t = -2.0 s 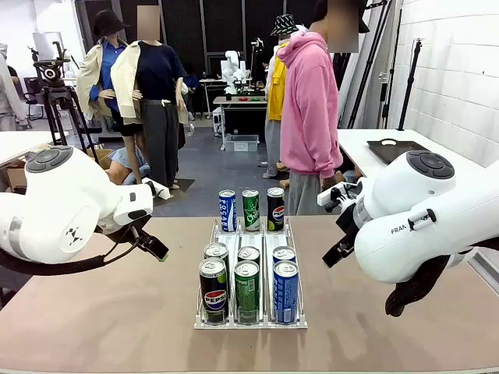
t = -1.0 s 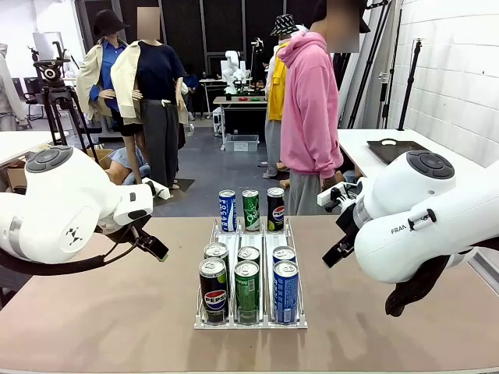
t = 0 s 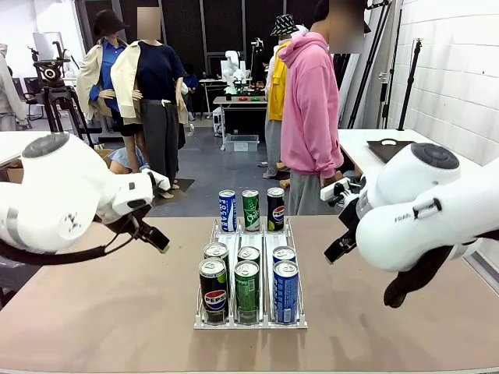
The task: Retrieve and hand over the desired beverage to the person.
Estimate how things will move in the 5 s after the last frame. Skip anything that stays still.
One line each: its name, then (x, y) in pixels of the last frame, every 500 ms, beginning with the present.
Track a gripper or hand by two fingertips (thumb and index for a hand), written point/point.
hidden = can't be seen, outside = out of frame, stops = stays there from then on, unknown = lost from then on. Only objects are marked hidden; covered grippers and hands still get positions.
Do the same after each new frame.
dark brown serving tray: (402, 153) (402, 153) (402, 153) (402, 149) (380, 128) (318, 129) (291, 143) (264, 157) (250, 165) stops
hand on the left: (334, 190)/(331, 198) (345, 173)/(343, 182) (397, 161)/(395, 170) (411, 151)/(409, 160) (369, 129)/(366, 139) (281, 125)/(278, 137) (254, 137)/(248, 149) (226, 150)/(218, 161) (213, 156)/(203, 168) (212, 157)/(202, 169) (211, 158)/(200, 172)
hand on the right: outside outside outside (385, 129)/(391, 129) (385, 108)/(387, 117) (347, 112)/(354, 122) (327, 130)/(332, 139) (307, 147)/(310, 156) (297, 155)/(300, 165) stops
robot's left gripper: (164, 249)/(138, 235) (139, 198)/(119, 199) (100, 153)/(93, 178) (45, 155)/(49, 184) stops
robot's right gripper: (354, 243)/(329, 259) (374, 208)/(351, 215) (393, 175)/(389, 159) (443, 177)/(457, 149) (445, 175)/(461, 149) stops

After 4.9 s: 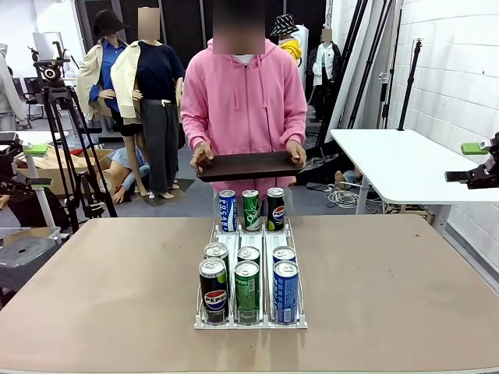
dark brown serving tray: (249, 167) (253, 175) (254, 178) stops
blue Pocari Sweat can: (228, 211) (228, 211) (228, 211) (228, 207) (227, 188) (223, 141) (223, 124) (224, 127) (223, 139) (224, 166) (226, 197)
hand on the left: (211, 157)/(201, 171) (212, 162)/(197, 178) (224, 183)/(207, 198) (236, 198)/(219, 211) (236, 181)/(220, 195) (232, 136)/(216, 147) (233, 120)/(217, 127) (234, 124)/(217, 131) (233, 135)/(216, 144) (233, 161)/(216, 172) (229, 186)/(214, 198)
hand on the right: (296, 157)/(299, 166) (300, 168)/(303, 177) (299, 173)/(304, 182) stops

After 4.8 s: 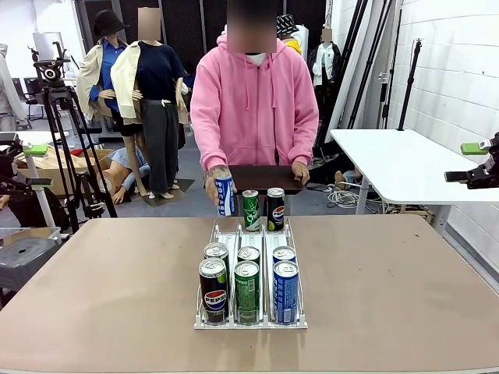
dark brown serving tray: (253, 179) (251, 178) (248, 177) (242, 175) (235, 173) (239, 172) (247, 171) stops
blue Pocari Sweat can: (225, 195) (226, 201) (227, 208) stops
hand on the left: (235, 189)/(217, 202) (221, 181)/(209, 193) (208, 174)/(201, 184) (197, 169)/(192, 179) (190, 166)/(185, 177) (195, 165)/(189, 175) (203, 163)/(198, 173) (207, 161)/(201, 171) stops
hand on the right: (299, 175)/(303, 184) (297, 174)/(301, 183) (295, 173)/(299, 181) (289, 170)/(292, 179) (283, 168)/(287, 177) (286, 166)/(290, 175) (294, 165)/(297, 174) stops
robot's right gripper: (446, 177)/(461, 150) (446, 177)/(461, 150) (446, 177)/(461, 150) (446, 177)/(461, 150) (446, 177)/(461, 150) (445, 177)/(461, 150) (408, 187)/(416, 164) (358, 189)/(352, 174) (331, 210)/(314, 206) (317, 225)/(295, 230) (310, 248)/(284, 262)

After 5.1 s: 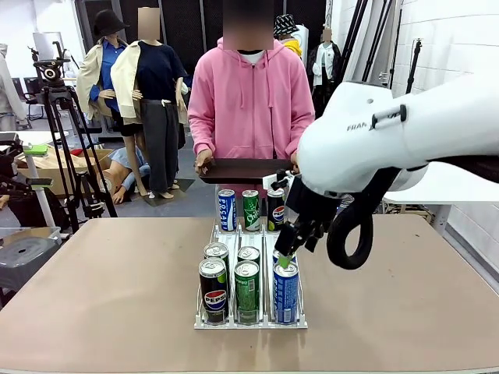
blue Pocari Sweat can: (285, 292) (285, 292) (285, 292) (285, 292) (285, 292) (285, 292) (286, 280) (288, 264) (298, 240) (321, 203) (365, 175)
blue Pocari Sweat can: (284, 276) hidden hidden hidden hidden hidden hidden hidden (284, 280) (285, 289) (285, 292)
robot's right gripper: (308, 252)/(281, 266) (300, 268)/(272, 286) (298, 266)/(268, 285) (297, 269)/(268, 287) (292, 274)/(273, 286) (292, 274)/(274, 285) (292, 274)/(274, 285) (296, 260)/(277, 270) (295, 221)/(275, 231) (313, 181)/(292, 190) (371, 156)/(354, 164)

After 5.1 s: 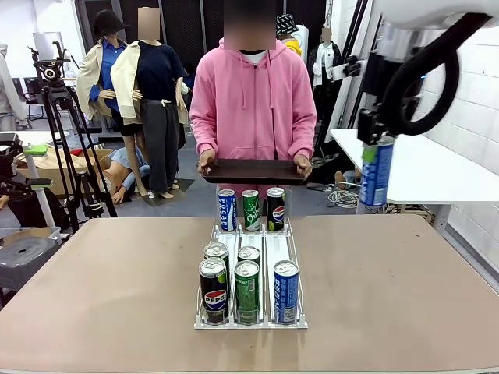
dark brown serving tray: (254, 172) (254, 171) (251, 167) (249, 163) (253, 161) (257, 176) (256, 193) (254, 203) (251, 203) (250, 207) (250, 212)
blue Pocari Sweat can: (377, 171) (416, 175) (415, 178) (414, 180) (414, 181) (414, 181) (414, 181) (407, 180) (373, 172) (313, 159) (284, 160)
hand on the left: (209, 163)/(204, 173) (209, 163)/(204, 173) (205, 159)/(201, 169) (201, 155)/(198, 164) (197, 152)/(195, 163) (189, 169)/(189, 180) (180, 188)/(182, 199) (174, 198)/(177, 209) (171, 198)/(174, 210) (169, 202)/(172, 213) (169, 205)/(172, 217)
hand on the right: (301, 167)/(304, 175) (301, 166)/(304, 175) (300, 161)/(303, 170) (299, 157)/(301, 165) (311, 153)/(312, 163) (324, 166)/(326, 177) (330, 181)/(330, 192) (331, 189)/(329, 200) (328, 189)/(327, 200) (329, 193)/(327, 204) (331, 200)/(328, 210)
robot's right gripper: (383, 153)/(365, 160) (429, 156)/(408, 161) (427, 163)/(406, 167) (427, 162)/(406, 167) (427, 162)/(406, 167) (427, 162)/(406, 167) (427, 162)/(406, 167) (426, 163)/(405, 167) (387, 152)/(366, 155) (320, 142)/(301, 144) (293, 143)/(274, 147)

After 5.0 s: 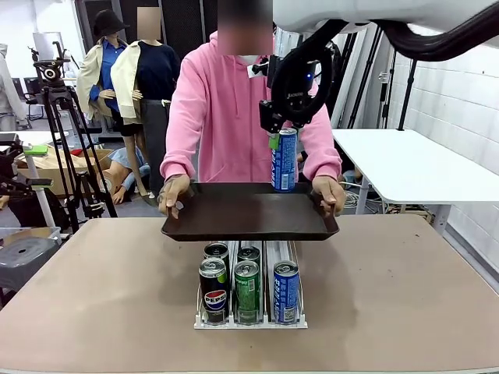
blue Pocari Sweat can: (284, 160) (281, 164) (281, 179) (279, 186) (277, 192) (277, 194) (276, 191) stops
robot's right gripper: (293, 143)/(274, 147) (290, 147)/(272, 152) (289, 163)/(271, 168) (288, 173)/(271, 178) (285, 176)/(269, 181) (291, 167)/(264, 173) (294, 158)/(267, 166) (295, 158)/(267, 165) (295, 158)/(267, 165) (295, 158)/(267, 165) (294, 155)/(265, 161)

